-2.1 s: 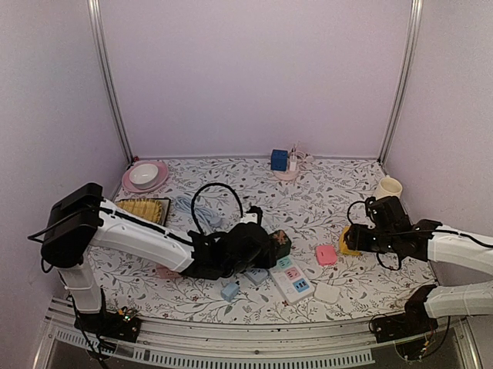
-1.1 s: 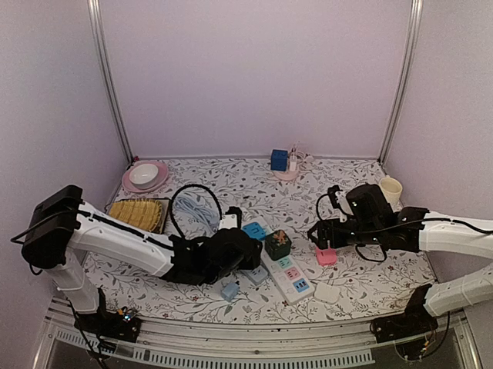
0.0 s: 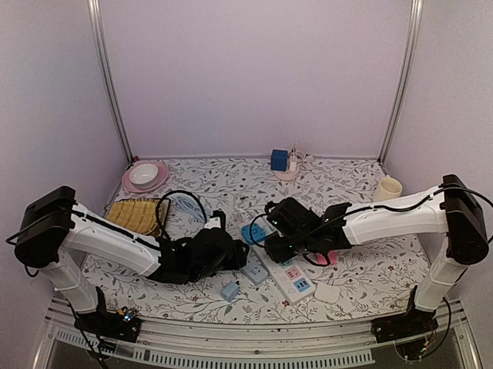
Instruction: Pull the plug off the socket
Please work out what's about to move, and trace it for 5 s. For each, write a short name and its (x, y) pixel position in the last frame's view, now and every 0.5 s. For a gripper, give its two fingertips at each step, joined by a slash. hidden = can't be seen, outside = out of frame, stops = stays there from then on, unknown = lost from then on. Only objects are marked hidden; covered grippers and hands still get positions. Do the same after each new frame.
dark green cube adapter: (278, 246) (291, 264) (291, 269) (295, 267) (296, 266) (304, 243) (311, 222) (313, 224) (324, 225) (330, 224) hidden
flat blue plug adapter: (253, 234) (265, 248) (266, 252) stops
white power strip with coloured sockets: (279, 261) (291, 277) (292, 283) (296, 281) (296, 281) stops
flat white plug adapter: (327, 293) (336, 294) stops
robot's left gripper: (231, 249)/(247, 247) (241, 249)/(258, 248) (246, 252)/(264, 251) (247, 251)/(265, 251) (255, 252)/(272, 250) (255, 252)/(272, 251) (253, 254)/(269, 253) (251, 255)/(267, 253) (251, 255)/(266, 254) (244, 257)/(259, 255) (238, 257)/(253, 255)
robot's right gripper: (269, 249)/(286, 240) (281, 267)/(299, 258) (282, 270)/(300, 262) (285, 267)/(303, 258) (286, 266)/(304, 256) (289, 239)/(308, 233) (306, 215)/(322, 216) (307, 219)/(322, 221) (315, 213)/(337, 214) (294, 232)/(318, 226) (260, 257)/(285, 243)

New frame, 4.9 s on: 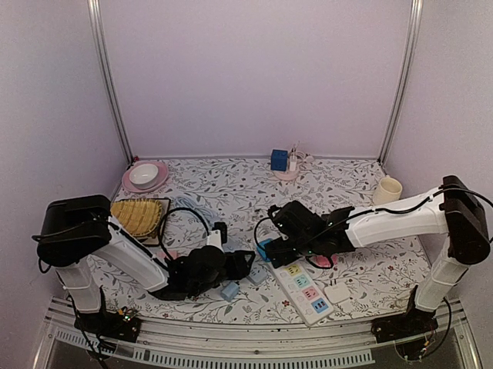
flat blue plug adapter: (269, 249) hidden hidden hidden hidden hidden hidden (276, 225) (295, 225) (308, 239) (312, 251)
robot's left gripper: (240, 257)/(254, 255) (238, 257)/(252, 255) (238, 257)/(252, 255) (238, 257)/(253, 255) (238, 257)/(253, 255) (240, 256)/(255, 254) (245, 254)/(261, 253) (251, 252)/(267, 251) stops
robot's right gripper: (267, 254)/(292, 242) (261, 259)/(284, 245) (264, 253)/(282, 242) (270, 244)/(286, 235) (276, 240)/(285, 236) (273, 244)/(278, 242) (271, 247)/(276, 245) (272, 233)/(277, 231) (283, 224)/(288, 223) (313, 243)/(318, 242) (305, 248)/(310, 248)

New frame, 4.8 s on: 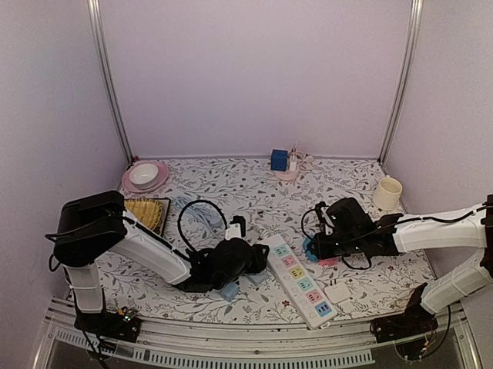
dark blue cube adapter: (279, 160) (279, 160) (279, 160) (279, 160) (279, 160) (279, 160) (279, 160) (279, 160) (279, 170) (267, 192) (253, 204)
round pink socket: (287, 173) (287, 173) (287, 173) (287, 173) (287, 173) (287, 173) (287, 173) (287, 173) (287, 183) (277, 206) (265, 220)
white charger plug: (293, 164) (293, 164) (293, 164) (293, 164) (293, 164) (293, 164) (293, 164) (293, 164) (293, 174) (283, 196) (270, 209)
robot's left gripper: (251, 252)/(267, 251) (251, 253)/(267, 251) (251, 253)/(267, 251) (251, 253)/(267, 251) (248, 255)/(263, 254) (245, 257)/(261, 257) stops
robot's right gripper: (309, 246)/(314, 246) (304, 247)/(315, 246) (307, 248)/(320, 247) (306, 239)/(320, 238) (304, 179)/(317, 180) (285, 147)/(296, 149) (294, 150)/(304, 152) (293, 150)/(296, 151) (293, 157)/(293, 158) (285, 188)/(285, 189) (265, 197)/(266, 197)

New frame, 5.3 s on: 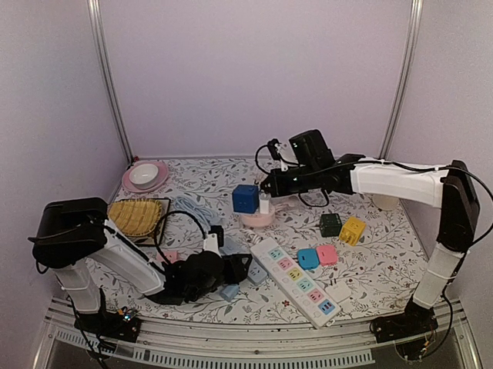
dark blue cube adapter: (246, 198) (261, 239) (263, 246) (263, 250) (262, 249) (260, 247) (262, 254) (260, 255) (261, 257) (263, 262) (265, 264)
round pink socket: (257, 216) (276, 255) (276, 262) (276, 265) (274, 264) (270, 262) (276, 265) (275, 265) (275, 267) (276, 272) (278, 273)
white charger plug: (264, 204) (283, 240) (284, 248) (285, 253) hidden hidden hidden hidden hidden hidden hidden
robot's left gripper: (236, 259)/(251, 258) (224, 267)/(239, 266) (224, 267)/(240, 266) (225, 268)/(241, 267) (225, 268)/(241, 267) (225, 268)/(242, 268) (226, 268)/(242, 269) (226, 271)/(243, 274) (234, 258)/(257, 271) (248, 251)/(272, 272) (254, 255)/(272, 270)
robot's right gripper: (261, 187)/(262, 187) (279, 230)/(280, 229) (277, 239)/(289, 236) (282, 248)/(298, 244) (276, 253)/(293, 249) (272, 253)/(286, 250) (280, 253)/(288, 250) (275, 253)/(282, 250) (276, 256)/(284, 252) (276, 260)/(283, 256) (278, 262)/(285, 257)

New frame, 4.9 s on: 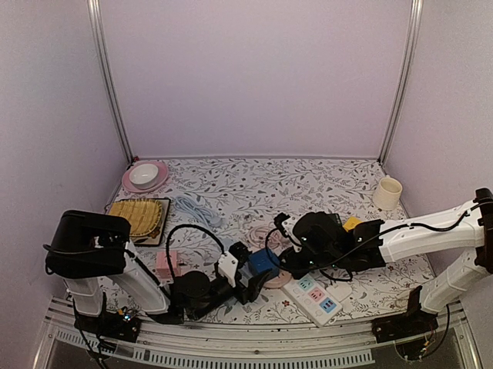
dark blue cube adapter: (264, 264) (269, 263) (274, 260) (277, 259) (277, 261) (278, 262) (278, 263) (278, 263) (281, 260) (282, 262) (285, 261)
round pink socket: (277, 273) (280, 272) (286, 269) (290, 268) (290, 269) (291, 270) (291, 270) (292, 270) (294, 266) (296, 267) (298, 264)
robot's left gripper: (252, 254)/(271, 270) (258, 254)/(275, 269) (262, 252)/(280, 266) (265, 251)/(283, 265) (265, 253)/(283, 267) (266, 256)/(283, 270) (267, 255)/(284, 269) (267, 256)/(284, 270) (268, 253)/(286, 267) stops
robot's right gripper: (278, 262)/(284, 257) (280, 261)/(287, 257) (285, 257)/(292, 252) (291, 251)/(297, 246) (290, 254)/(297, 249) (288, 260)/(294, 254) (291, 254)/(298, 249) (289, 258)/(296, 252) (292, 251)/(299, 246) (293, 255)/(299, 249) (295, 251)/(302, 245)

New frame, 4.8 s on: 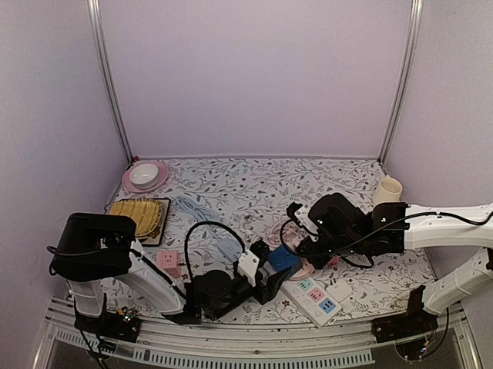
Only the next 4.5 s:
white charger plug: hidden hidden hidden (273, 213) (302, 206) (305, 208) (307, 213) (310, 216) stops
robot's right gripper: (296, 251)/(302, 245) (295, 251)/(302, 245) (292, 254)/(299, 247) (265, 222)/(272, 216) (309, 209)/(315, 207) (302, 203)/(308, 203) (296, 205)/(310, 206) (301, 207)/(318, 208) (303, 250)/(317, 249) (299, 260)/(309, 261)

